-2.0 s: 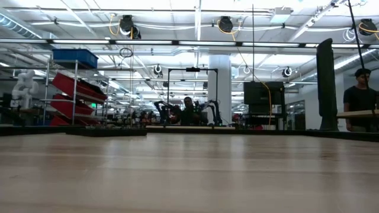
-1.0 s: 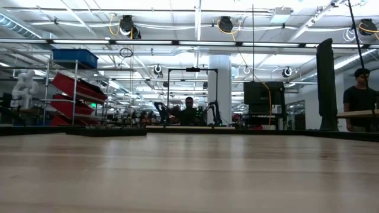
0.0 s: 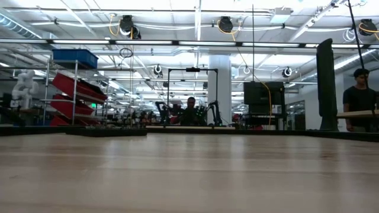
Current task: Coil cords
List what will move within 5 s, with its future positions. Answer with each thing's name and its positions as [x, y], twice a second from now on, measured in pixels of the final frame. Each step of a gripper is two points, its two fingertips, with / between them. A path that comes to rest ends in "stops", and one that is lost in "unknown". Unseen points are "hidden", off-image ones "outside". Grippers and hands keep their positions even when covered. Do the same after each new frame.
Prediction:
robot's right gripper: outside outside outside outside outside outside outside outside outside outside [208, 36]/[208, 36]

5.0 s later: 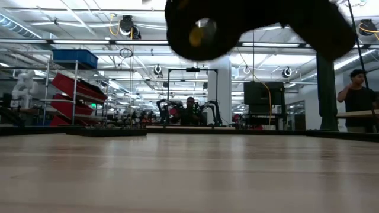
black spool: [203, 22] [208, 72] [210, 99] [210, 112] [213, 119] [212, 119] [220, 123] [232, 128] [241, 130] [245, 132] [246, 133]
yellow cord: [194, 21] [196, 72] [196, 97] [199, 111] [212, 117] [219, 114] [227, 123] [244, 133] [257, 140] [265, 145] [268, 148]
robot's left gripper: outside [173, 59]/[173, 59] [173, 63]/[173, 63] [159, 96]/[159, 97] [154, 109]/[154, 109] [155, 109]/[155, 109] [144, 113]/[144, 113] [144, 112]/[144, 112] [139, 113]/[139, 113] [138, 114]/[138, 114] [138, 97]/[138, 97]
robot's right gripper: [208, 36]/[208, 36] [218, 80]/[218, 80] [217, 103]/[217, 103] [223, 118]/[223, 118] [225, 121]/[225, 121] [223, 124]/[223, 124] [230, 133]/[228, 130] [246, 138]/[236, 120] [261, 136]/[242, 106] [276, 135]/[248, 102] [318, 93]/[263, 71]

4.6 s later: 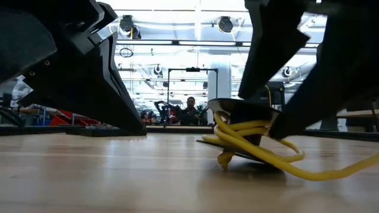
black spool: [246, 132] [246, 134] [241, 134] [225, 135] [214, 131] stops
yellow cord: [266, 146] [268, 149] [264, 149] [252, 150] [238, 145] [237, 143] [235, 141] [237, 143] [239, 146] stops
robot's left gripper: [138, 114]/[138, 114] [142, 69]/[142, 69] outside outside [134, 1]/[134, 1] [135, 2]/[135, 2] [135, 1]/[135, 1] outside outside outside outside
robot's right gripper: [277, 129]/[247, 97] [324, 88]/[268, 70] [276, 108]/[266, 102] [258, 117]/[254, 113] [226, 108]/[224, 105] [229, 107]/[224, 100] outside outside outside outside outside

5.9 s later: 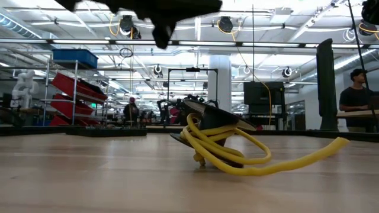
robot's left gripper: outside [204, 14]/[204, 14] [170, 18]/[170, 18] [153, 42]/[153, 42] [152, 44]/[152, 44] [138, 67]/[138, 67] [126, 64]/[126, 64] [118, 58]/[118, 58] [109, 62]/[109, 62] [98, 55]/[98, 55] [91, 52]/[91, 52]
robot's right gripper: outside outside outside [334, 26]/[334, 26] [309, 46]/[309, 46] [297, 54]/[297, 54] [297, 61]/[297, 61] [293, 63]/[293, 63] [292, 64]/[292, 64] [292, 63]/[292, 63] [291, 54]/[291, 54]

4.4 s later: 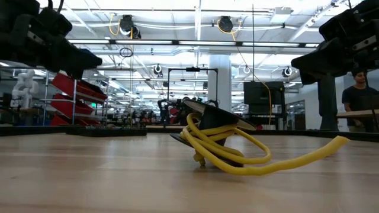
robot's left gripper: [101, 61]/[101, 61] [91, 55]/[91, 55] [89, 49]/[89, 49] [89, 44]/[89, 44] [86, 40]/[86, 40] stops
robot's right gripper: [292, 63]/[292, 63] [291, 56]/[291, 56] [292, 57]/[292, 57] [296, 48]/[296, 48] [296, 41]/[296, 41] [294, 37]/[294, 37] [291, 51]/[291, 51] [294, 60]/[294, 60] [299, 52]/[299, 52] [303, 49]/[303, 49] [303, 48]/[303, 48]

